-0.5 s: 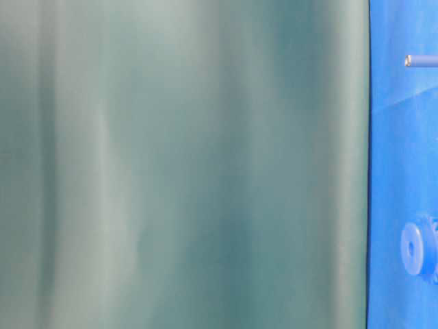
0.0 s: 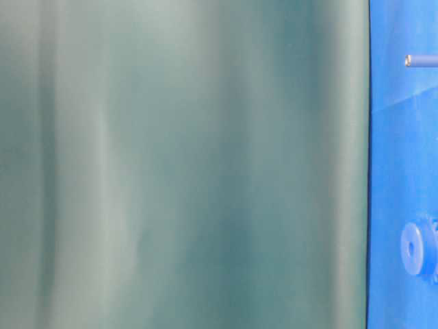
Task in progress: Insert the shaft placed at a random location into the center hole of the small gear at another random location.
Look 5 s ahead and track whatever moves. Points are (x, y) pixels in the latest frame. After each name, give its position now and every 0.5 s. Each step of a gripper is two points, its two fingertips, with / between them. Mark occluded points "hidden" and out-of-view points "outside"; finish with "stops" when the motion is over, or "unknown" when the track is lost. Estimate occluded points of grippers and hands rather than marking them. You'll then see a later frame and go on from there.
light blue shaft: (432, 61) (432, 61) (432, 61) (432, 61) (427, 60) (358, 76) (354, 141) (359, 190) (369, 214) (380, 239) (363, 245)
black robot gripper: outside outside outside (423, 72)/(403, 70) (405, 71)/(401, 69) (337, 87)/(335, 84) (333, 154)/(331, 150) (339, 203)/(337, 199) (350, 228)/(348, 224) (361, 253)/(359, 248) (345, 257)/(343, 253)

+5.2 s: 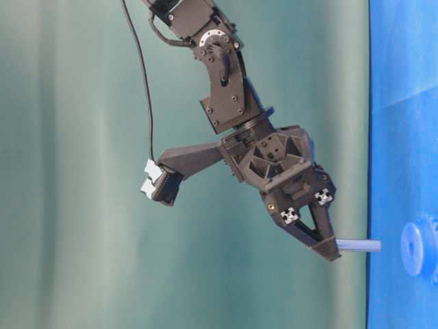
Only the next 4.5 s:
light blue shaft: (354, 245) (352, 247) (350, 248) (351, 250) (380, 250) (420, 249) (426, 249) stops
black robot gripper: (336, 258)/(334, 254) (334, 260)/(332, 255) (331, 262)/(329, 257) (331, 263)/(329, 259) (360, 264)/(357, 260) (403, 264)/(400, 259) (407, 263)/(404, 259) (381, 269)/(368, 261) (326, 267)/(316, 260) (312, 260)/(304, 255)

